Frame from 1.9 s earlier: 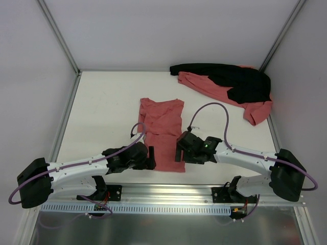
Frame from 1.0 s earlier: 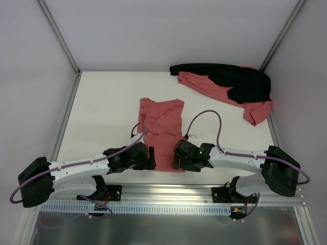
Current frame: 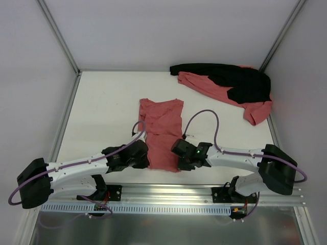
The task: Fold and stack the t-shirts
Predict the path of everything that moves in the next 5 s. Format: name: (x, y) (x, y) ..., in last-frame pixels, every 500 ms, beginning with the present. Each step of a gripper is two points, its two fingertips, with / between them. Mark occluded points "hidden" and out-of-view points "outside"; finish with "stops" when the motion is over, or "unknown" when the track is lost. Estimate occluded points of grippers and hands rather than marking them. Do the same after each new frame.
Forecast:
salmon-red folded t-shirt: (162, 134) (163, 135) (163, 132) (162, 125) (161, 118) (161, 113) (161, 110) (161, 110) (161, 109) (157, 103) (156, 98)
robot's left gripper: (148, 163)/(148, 163) (148, 163)/(148, 163) (152, 149)/(152, 149) (143, 137)/(144, 137) (143, 114)/(143, 114) (147, 100)/(148, 100) (133, 96)/(147, 90) (129, 89)/(143, 85) (129, 112)/(142, 109) (130, 110)/(143, 106) (134, 102)/(147, 98)
robot's right gripper: (179, 168)/(179, 168) (184, 170)/(184, 170) (183, 152)/(183, 152) (181, 140)/(181, 140) (178, 118)/(178, 118) (177, 108)/(177, 108) (174, 89)/(187, 94) (167, 82)/(181, 85) (150, 103)/(163, 108) (147, 91)/(157, 97) (151, 88)/(160, 95)

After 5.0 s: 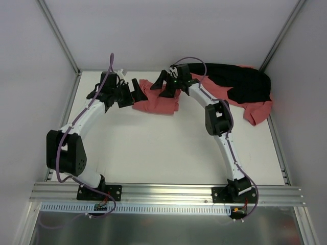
salmon-red folded t-shirt: (156, 98) (156, 98) (156, 98) (156, 99) (158, 103) (167, 118) (172, 125) stops
robot's left gripper: (134, 103)/(147, 98) (120, 97)/(132, 91) (126, 97)/(133, 89) (131, 100)/(137, 91) (139, 107)/(145, 98) (149, 124)/(158, 116) (146, 135)/(157, 128) (141, 128)/(153, 123) (141, 130)/(154, 125) (147, 127)/(158, 121) (151, 128)/(160, 121)
robot's right gripper: (151, 89)/(160, 95) (162, 66)/(171, 72) (172, 84)/(182, 90) (159, 96)/(168, 105) (162, 103)/(171, 111) (170, 117)/(181, 125) (176, 123)/(189, 130) (175, 109)/(188, 116) (160, 116)/(173, 121) (161, 122)/(173, 129) (161, 122)/(173, 128)

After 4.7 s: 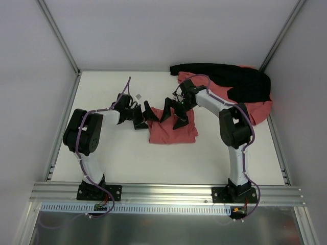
salmon-red folded t-shirt: (173, 126) (173, 126) (174, 126) (165, 120) (143, 107) (127, 98) (113, 90) (104, 85) (103, 83) stops
robot's left gripper: (149, 127)/(159, 121) (152, 128)/(160, 121) (158, 128)/(159, 126) (151, 122)/(152, 122) (126, 104)/(127, 104) (110, 101)/(111, 101) (101, 88)/(102, 88) (87, 87)/(88, 87) (88, 85)/(89, 84) (87, 81)/(89, 81) (86, 79)/(94, 78)
robot's right gripper: (161, 122)/(173, 128) (161, 123)/(173, 129) (162, 121)/(174, 127) (166, 115)/(177, 123) (174, 102)/(184, 110) (188, 101)/(197, 111) (191, 110)/(200, 121) (193, 110)/(204, 121) stops

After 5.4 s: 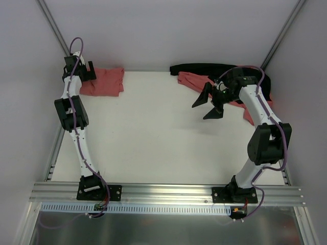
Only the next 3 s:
robot's left gripper: (79, 79)/(94, 76) (78, 60)/(95, 57) (104, 72)/(118, 70) (98, 78)/(117, 79) (94, 83)/(114, 83) stops
robot's right gripper: (193, 107)/(204, 118) (190, 99)/(200, 110) (198, 79)/(211, 86) (211, 93)/(230, 94) (214, 101)/(233, 100) stops

